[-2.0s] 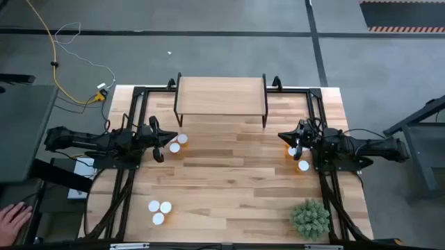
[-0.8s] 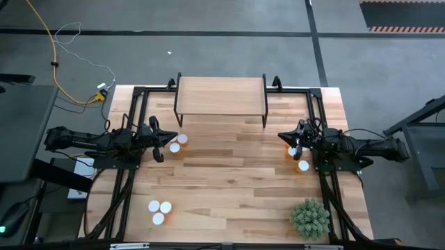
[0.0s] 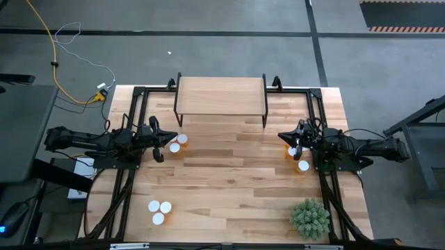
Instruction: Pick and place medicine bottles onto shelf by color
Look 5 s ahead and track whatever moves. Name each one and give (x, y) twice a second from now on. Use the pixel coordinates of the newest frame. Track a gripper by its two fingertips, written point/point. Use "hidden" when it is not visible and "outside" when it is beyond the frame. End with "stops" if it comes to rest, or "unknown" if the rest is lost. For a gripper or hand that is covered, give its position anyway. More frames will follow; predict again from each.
robot's left gripper: (178, 134)/(178, 134) (178, 134)/(178, 134) (178, 134)/(178, 134) (178, 134)/(178, 134) (178, 134)/(178, 134) (178, 134)/(178, 134) (177, 129)/(177, 131) (182, 133)/(184, 146) (178, 142)/(179, 155) (177, 144)/(178, 157) (177, 150)/(177, 160)

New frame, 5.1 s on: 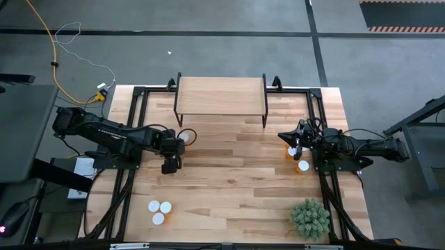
orange medicine bottle with white cap: hidden hidden (190, 140) hidden hidden hidden (186, 94) stops
robot's left gripper: (177, 151)/(177, 160) (178, 155)/(179, 163) (191, 131)/(192, 141) (189, 94)/(193, 102) (183, 90)/(189, 96) (183, 89)/(190, 96) (186, 72)/(194, 80) (193, 101)/(195, 112) (183, 133)/(181, 146) (185, 137)/(183, 149) (184, 137)/(183, 149)
robot's right gripper: (277, 134)/(277, 134) (277, 134)/(277, 134) (277, 134)/(277, 134) (277, 134)/(277, 134) (277, 134)/(277, 134) (277, 134)/(277, 134) (277, 134)/(277, 134) (278, 134)/(278, 134) (278, 133)/(278, 133) (280, 131)/(280, 129) (286, 145)/(287, 145)

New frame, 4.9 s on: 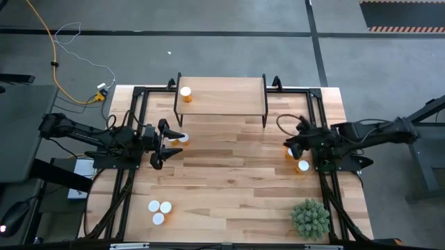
robot's right gripper: (284, 144)/(286, 142) (292, 154)/(292, 154) (293, 140)/(293, 140) (298, 151)/(298, 151) (297, 149)/(297, 149) (296, 149)/(296, 149) (294, 147)/(294, 147) (289, 148)/(289, 148) (289, 150)/(289, 150) (290, 148)/(290, 148) (293, 151)/(293, 151)

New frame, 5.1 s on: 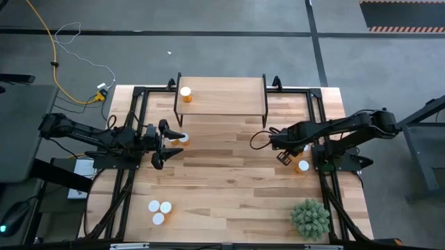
orange medicine bottle with white cap: hidden hidden hidden hidden hidden hidden hidden hidden hidden (252, 113) (258, 105)
robot's right gripper: (293, 151)/(293, 151) (292, 141)/(292, 141) (285, 147)/(290, 142) (284, 152)/(294, 144) (287, 155)/(296, 147) (280, 153)/(290, 145) (282, 153)/(289, 146) (282, 153)/(289, 147) (266, 154)/(271, 147) (254, 116)/(260, 108) (254, 106)/(259, 99)

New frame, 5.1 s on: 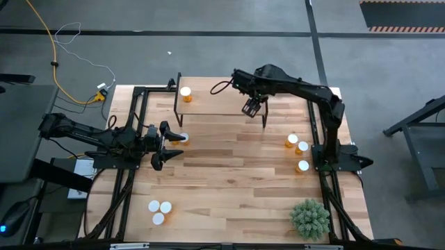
robot's left gripper: (185, 139)/(183, 151) (185, 139)/(183, 151) (185, 139)/(183, 151) (185, 138)/(184, 150) (185, 138)/(184, 151) (185, 134)/(185, 147) (174, 123)/(181, 131) (168, 131)/(175, 138) stops
robot's right gripper: (255, 105)/(260, 97) (256, 102)/(263, 94) (255, 102)/(261, 93) (253, 95)/(263, 80) (262, 115)/(267, 101) (266, 134)/(266, 118) (261, 140)/(262, 125) stops

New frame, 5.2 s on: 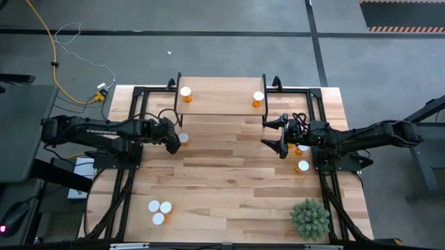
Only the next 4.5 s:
orange medicine bottle with white cap: hidden (177, 128) (189, 111) (188, 101) stops
robot's left gripper: (169, 134)/(175, 140) (173, 122)/(179, 129) (187, 106)/(192, 115) (183, 95)/(188, 103) (186, 91)/(191, 98) (186, 91)/(191, 99) (185, 88)/(191, 97) (187, 94)/(193, 104) (180, 129)/(185, 139) (178, 134)/(184, 144)

